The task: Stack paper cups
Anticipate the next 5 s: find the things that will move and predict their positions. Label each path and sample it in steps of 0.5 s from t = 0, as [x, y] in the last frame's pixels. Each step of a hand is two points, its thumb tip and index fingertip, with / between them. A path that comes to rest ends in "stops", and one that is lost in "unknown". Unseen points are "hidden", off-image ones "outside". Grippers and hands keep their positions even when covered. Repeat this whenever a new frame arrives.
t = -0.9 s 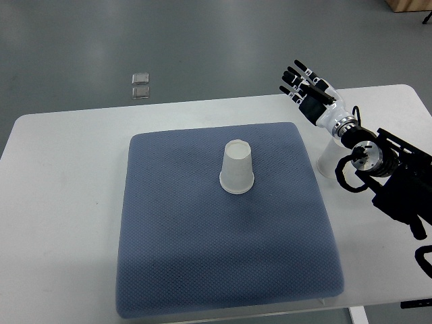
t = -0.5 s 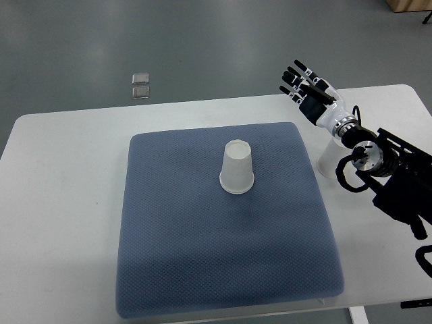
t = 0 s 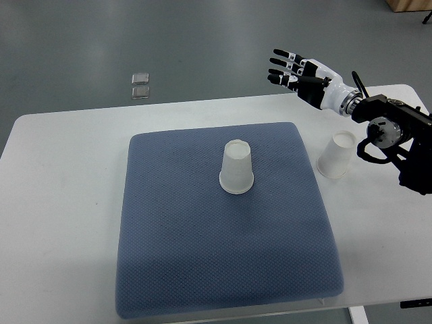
white paper cup: [336, 155] [336, 155] [336, 155] [336, 155] [336, 155] [336, 155] [336, 155] [336, 155] [336, 155] [338, 123] [346, 57]
black and white robot hand: [270, 78]/[275, 51] [348, 146]/[316, 118] [374, 100]/[332, 68] [390, 72]/[343, 36] [367, 111]/[334, 77] [349, 144]/[327, 111] [347, 154]/[328, 121] [346, 162]/[329, 129] [343, 158]/[331, 134] [346, 124]/[336, 102] [359, 55]/[339, 30]

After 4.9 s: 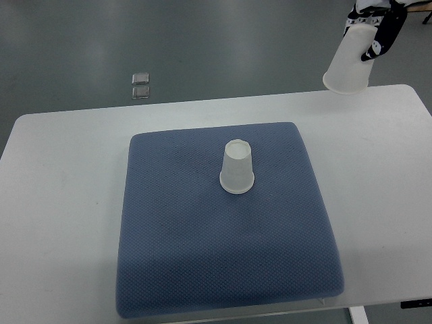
white paper cup: [351, 60] [327, 43] [234, 84] [235, 101] [236, 118] [238, 132] [239, 138] [240, 145] [237, 161] stops
black and white robot hand: [363, 59]/[345, 34] [340, 41]/[316, 14] [242, 82]/[217, 55] [243, 99]/[220, 73] [244, 116]/[224, 92] [245, 131]/[227, 108] [246, 137]/[229, 114] [248, 145]/[231, 122] [249, 153]/[227, 126] [249, 92]/[234, 55] [268, 32]/[274, 8]

